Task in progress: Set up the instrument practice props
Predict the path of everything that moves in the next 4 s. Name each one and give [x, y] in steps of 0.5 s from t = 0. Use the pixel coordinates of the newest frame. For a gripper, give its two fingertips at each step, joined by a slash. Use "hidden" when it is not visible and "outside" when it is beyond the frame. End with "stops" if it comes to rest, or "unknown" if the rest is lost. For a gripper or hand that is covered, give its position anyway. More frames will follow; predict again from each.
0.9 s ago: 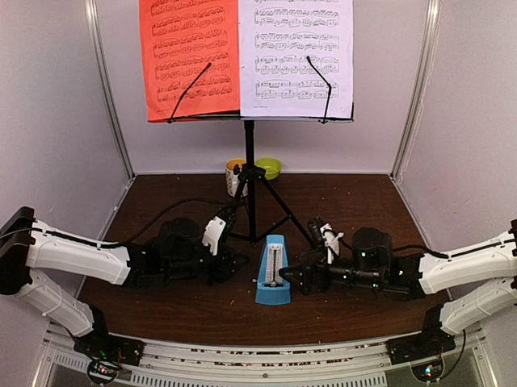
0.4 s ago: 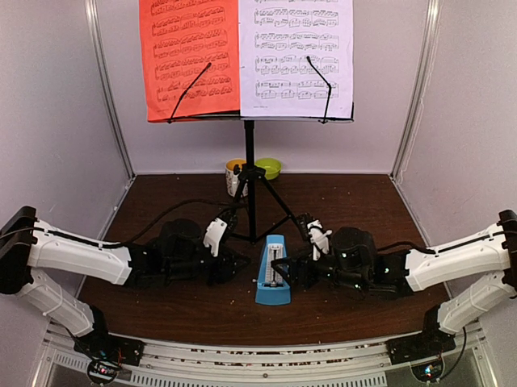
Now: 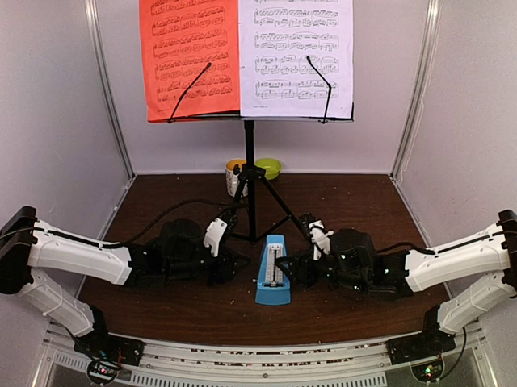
left gripper: [250, 259]/[249, 262] [250, 259]/[249, 263] [250, 260]/[249, 263] [251, 260]/[250, 263] [251, 259]/[249, 262] [245, 255]/[243, 259] [220, 240]/[218, 243] [197, 214]/[195, 217] [179, 200]/[178, 204]
right gripper: [275, 260]/[277, 264] [274, 257]/[276, 261] [277, 258]/[279, 261] [275, 260]/[277, 263] [278, 259]/[280, 262] [293, 254]/[295, 257] [332, 238]/[334, 241] [350, 207]/[351, 210] [356, 194]/[356, 197]

